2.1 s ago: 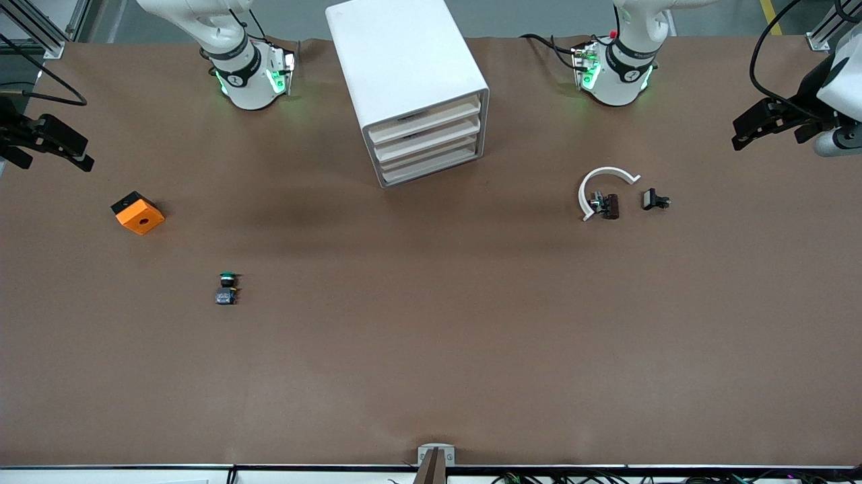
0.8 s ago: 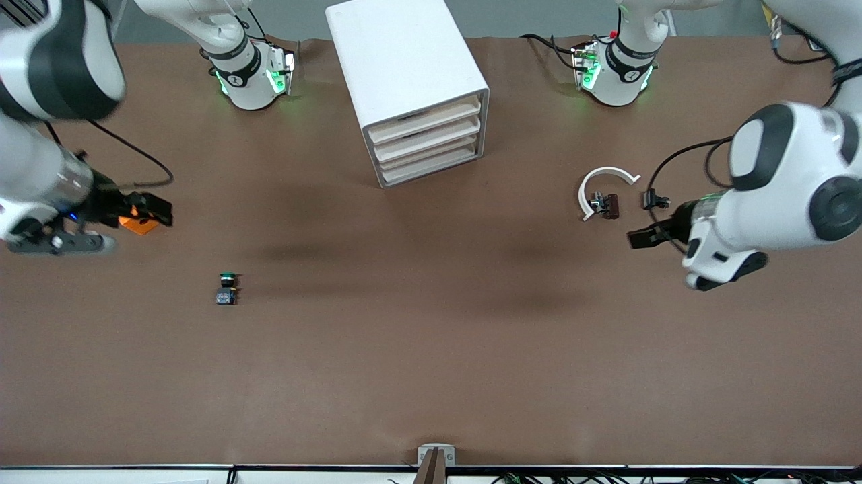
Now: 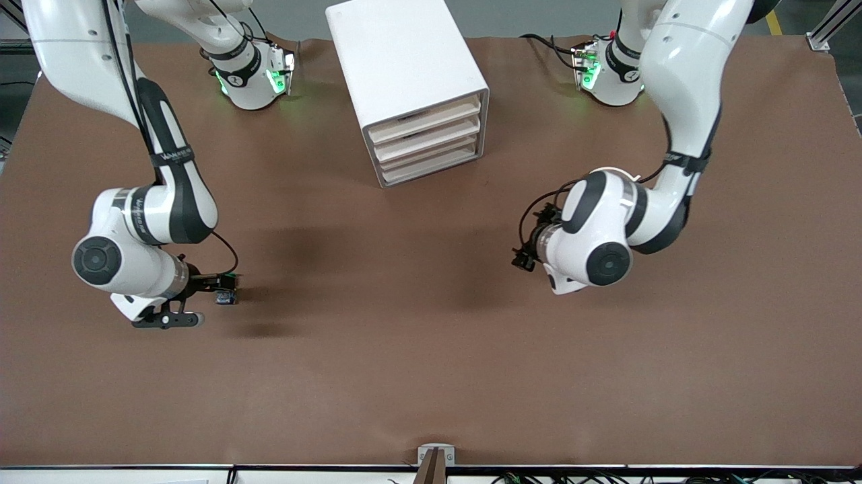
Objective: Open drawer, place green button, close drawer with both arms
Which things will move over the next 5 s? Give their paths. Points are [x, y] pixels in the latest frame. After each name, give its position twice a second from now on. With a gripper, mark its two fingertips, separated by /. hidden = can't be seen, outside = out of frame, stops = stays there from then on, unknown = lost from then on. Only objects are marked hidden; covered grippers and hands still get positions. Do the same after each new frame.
green button: [228, 289] [228, 289] [228, 289] [228, 289] [228, 289] [224, 281] [267, 248] [331, 221] [392, 201] [444, 184] [444, 184]
white bottom drawer: [419, 130] [419, 130] [419, 130] [419, 130] [419, 130] [419, 130] [425, 144] [430, 157] [434, 164] [436, 171] [436, 171]
robot's left gripper: [517, 249]/[536, 216] [477, 241]/[485, 207] [446, 213]/[447, 179] [433, 174]/[432, 149] [434, 161]/[433, 146] [432, 150]/[432, 145] [442, 172]/[442, 168] [456, 200]/[456, 196] [464, 232]/[466, 206] [490, 276]/[493, 237] [516, 289]/[530, 247]
robot's right gripper: [188, 288]/[226, 287] [201, 292]/[238, 291] [207, 293]/[242, 293] [209, 294]/[239, 294] [219, 295]/[234, 295] [215, 287]/[231, 287] [245, 253]/[262, 257] [357, 201]/[372, 212] [418, 178]/[429, 191] [429, 181]/[437, 194] [436, 183]/[444, 196]

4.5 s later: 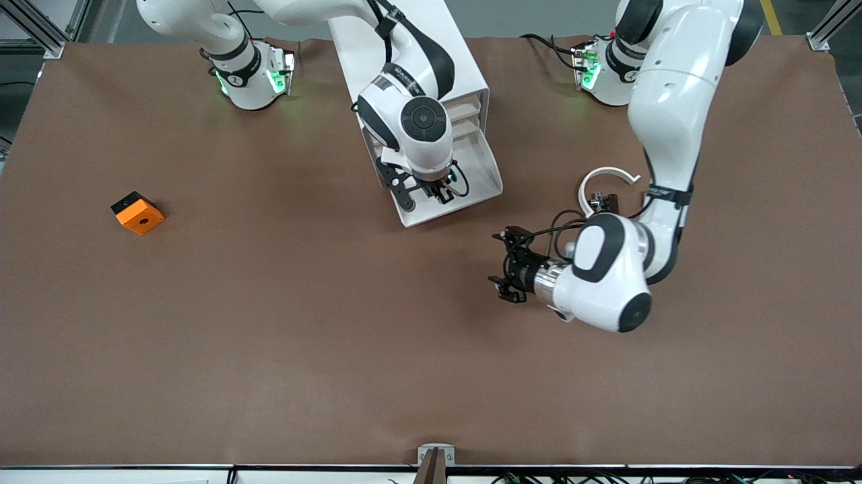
white bottom drawer: [436, 171] [436, 171] [436, 171] [436, 171] [436, 171] [436, 171] [436, 171] [436, 171] [436, 171] [432, 162] [426, 148]
robot's left gripper: [490, 276]/[494, 238] [517, 289]/[530, 248] [516, 288]/[545, 260] [490, 285]/[523, 266] [470, 282]/[501, 266] [463, 279]/[494, 265] [465, 275]/[496, 261] [462, 266]/[493, 253] [438, 243]/[470, 232] [433, 218]/[465, 207] [421, 193]/[453, 182]
robot's right gripper: [429, 181]/[438, 194] [436, 183]/[444, 196] [425, 169]/[444, 198] [339, 155]/[367, 191] [207, 193]/[252, 211] [113, 229]/[160, 227] [118, 207]/[164, 204] [93, 204]/[142, 200] [53, 198]/[106, 197] [38, 197]/[94, 196] [21, 193]/[80, 193]

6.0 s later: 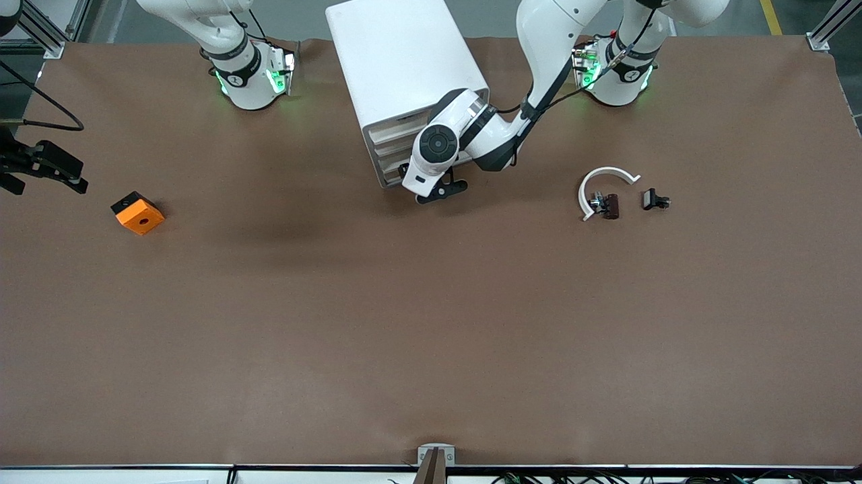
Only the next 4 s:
robot's left gripper: [410, 171]/[441, 161] [408, 171]/[439, 159] [437, 228]/[468, 212] [513, 279]/[544, 257] [592, 279]/[621, 250] [646, 244]/[691, 221] [708, 192]/[761, 175] [715, 154]/[769, 143] [719, 148]/[774, 139]

